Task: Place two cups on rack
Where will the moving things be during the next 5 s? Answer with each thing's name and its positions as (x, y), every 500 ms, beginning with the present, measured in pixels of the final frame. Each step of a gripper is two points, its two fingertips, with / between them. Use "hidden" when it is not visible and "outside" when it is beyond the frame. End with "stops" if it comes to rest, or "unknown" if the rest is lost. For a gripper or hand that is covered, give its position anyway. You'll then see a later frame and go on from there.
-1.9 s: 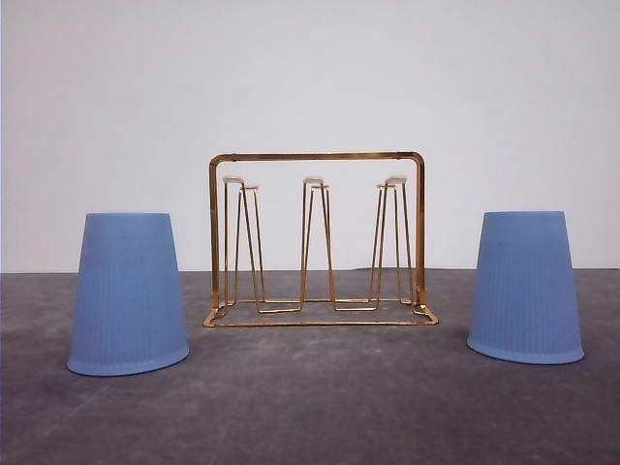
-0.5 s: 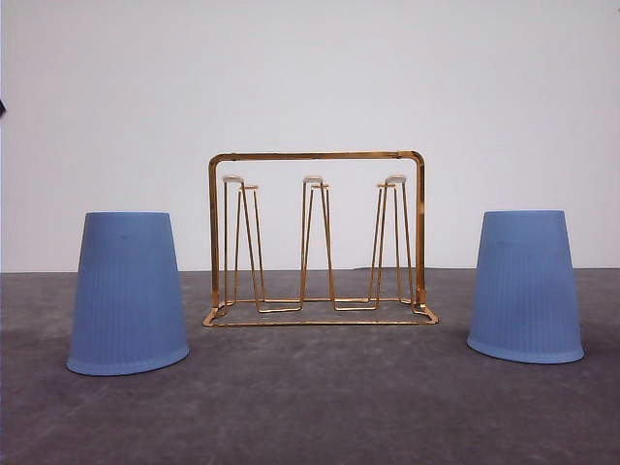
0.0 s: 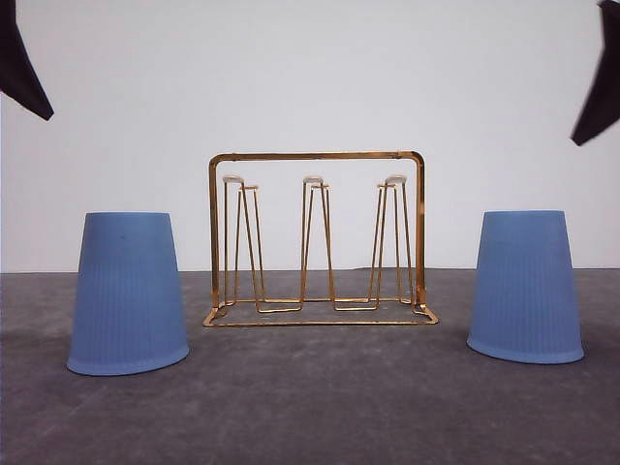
blue ribbed cup: (128, 296) (128, 296) (129, 293) (135, 271) (180, 107) (218, 166) (222, 225) (223, 232) stops
blue ribbed cup: (525, 290) (525, 290) (525, 290) (525, 290) (525, 290) (525, 290) (525, 290) (525, 290) (510, 250) (488, 188) (427, 127)
robot's left gripper: outside/(43, 120) (87, 164)/(137, 135) (141, 250)/(193, 232) (143, 266)/(172, 260) (193, 71)/(219, 59) (226, 146)/(254, 139) (228, 193)/(269, 185) (178, 50)/(221, 32) (49, 77)/(99, 67) (4, 170)/(59, 163) (12, 165)/(67, 158)
robot's right gripper: (567, 144)/outside (562, 143)/outside (563, 143)/outside (563, 143)/outside (563, 143)/outside (563, 143)/outside (564, 143)/outside (499, 171)/(554, 193) (479, 258)/(520, 269) (443, 149)/(473, 164) (386, 60)/(414, 75)

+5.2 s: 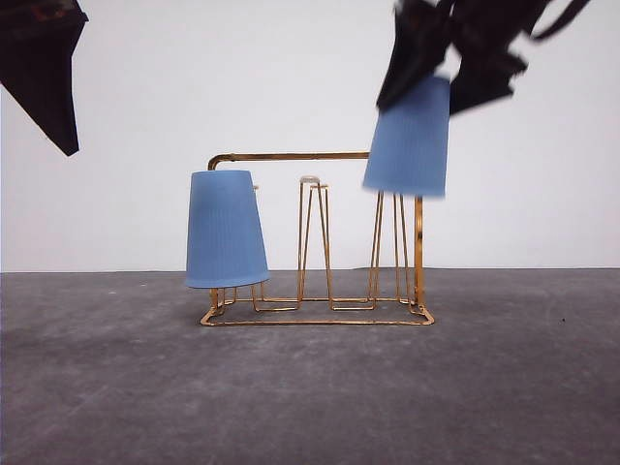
blue ribbed cup: (410, 139) (402, 231) stops
robot's left gripper: (12, 165)/(67, 158) (19, 161)/(74, 154) outside/(47, 139) outside/(17, 147) outside outside outside outside stops
robot's right gripper: (376, 116)/(404, 128) (358, 183)/(402, 196) (464, 48)/(515, 62) (618, 101)/outside outside outside outside outside outside outside outside

